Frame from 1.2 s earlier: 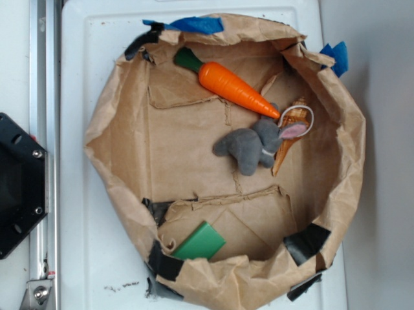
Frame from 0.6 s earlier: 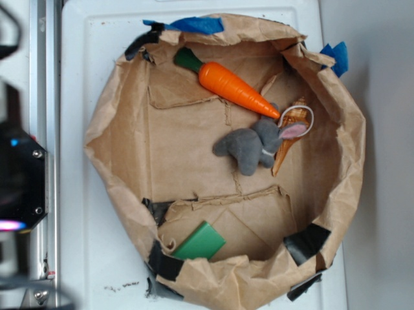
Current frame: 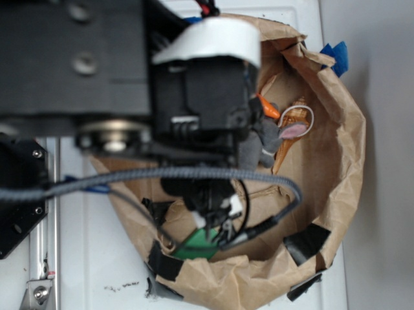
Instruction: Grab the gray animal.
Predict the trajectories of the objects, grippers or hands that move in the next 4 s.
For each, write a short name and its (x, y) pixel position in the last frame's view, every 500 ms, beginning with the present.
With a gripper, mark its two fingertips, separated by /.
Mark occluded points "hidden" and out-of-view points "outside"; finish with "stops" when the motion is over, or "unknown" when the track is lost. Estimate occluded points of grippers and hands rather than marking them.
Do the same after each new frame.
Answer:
gray plush rabbit: (256, 143) (257, 142) (259, 141) (262, 140) (263, 139) (264, 135) (266, 130) (246, 130) (227, 120)
orange-brown spiral seashell: (291, 132) (292, 132) (294, 131) (296, 131) (297, 131) (298, 131) (300, 130) (297, 130) (296, 129)
robot's right gripper: (183, 108)/(216, 185) (201, 106)/(238, 170) (205, 109)/(240, 170) (224, 138)/(253, 188) (225, 126)/(251, 175) (227, 113)/(254, 160) (235, 118)/(251, 142) (219, 127)/(232, 150) (187, 107)/(204, 134)

